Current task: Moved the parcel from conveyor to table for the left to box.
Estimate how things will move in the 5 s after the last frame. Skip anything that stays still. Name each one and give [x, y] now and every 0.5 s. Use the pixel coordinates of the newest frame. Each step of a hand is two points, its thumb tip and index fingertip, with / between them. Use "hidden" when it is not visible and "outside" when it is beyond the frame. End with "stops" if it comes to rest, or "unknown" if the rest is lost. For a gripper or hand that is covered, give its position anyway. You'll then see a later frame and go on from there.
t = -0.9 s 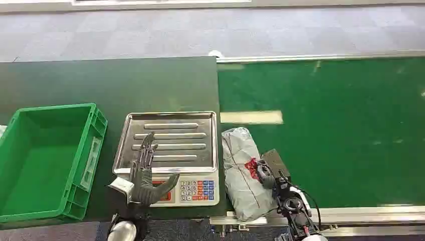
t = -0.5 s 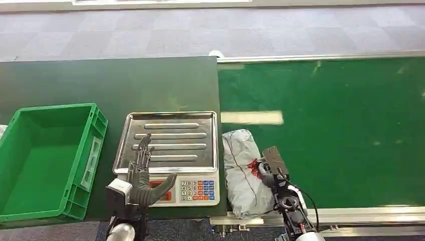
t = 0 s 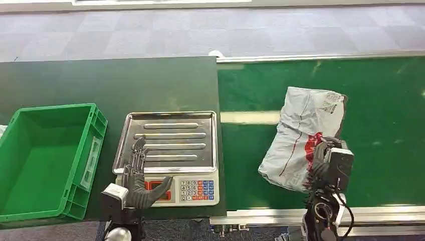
grey parcel with red print: [306, 139] [246, 139] [218, 142] [211, 149] [205, 156] [201, 158] [200, 156] [199, 154] [201, 146] [188, 138] [117, 128]
plain white parcel: hidden hidden hidden hidden [423, 121] [422, 123] [421, 126] [419, 128] [418, 132] [417, 135] [415, 138]
left robot hand: [171, 177]/[143, 137] [169, 169]/[141, 126] [170, 165]/[143, 121] [173, 164]/[147, 120] [177, 163]/[151, 118] [180, 160]/[159, 121] [185, 155]/[170, 127] [186, 148]/[177, 131] [176, 138]/[163, 125] [156, 131]/[138, 122] [92, 131]/[72, 126]
right robot hand: [319, 145]/[324, 138] [258, 133]/[260, 125] [241, 128]/[251, 115] [254, 127]/[278, 108] [267, 126]/[305, 101] [264, 130]/[308, 96] [252, 136]/[295, 93] [242, 142]/[285, 91] [241, 144]/[285, 94] [242, 146]/[286, 98] [246, 150]/[289, 103]

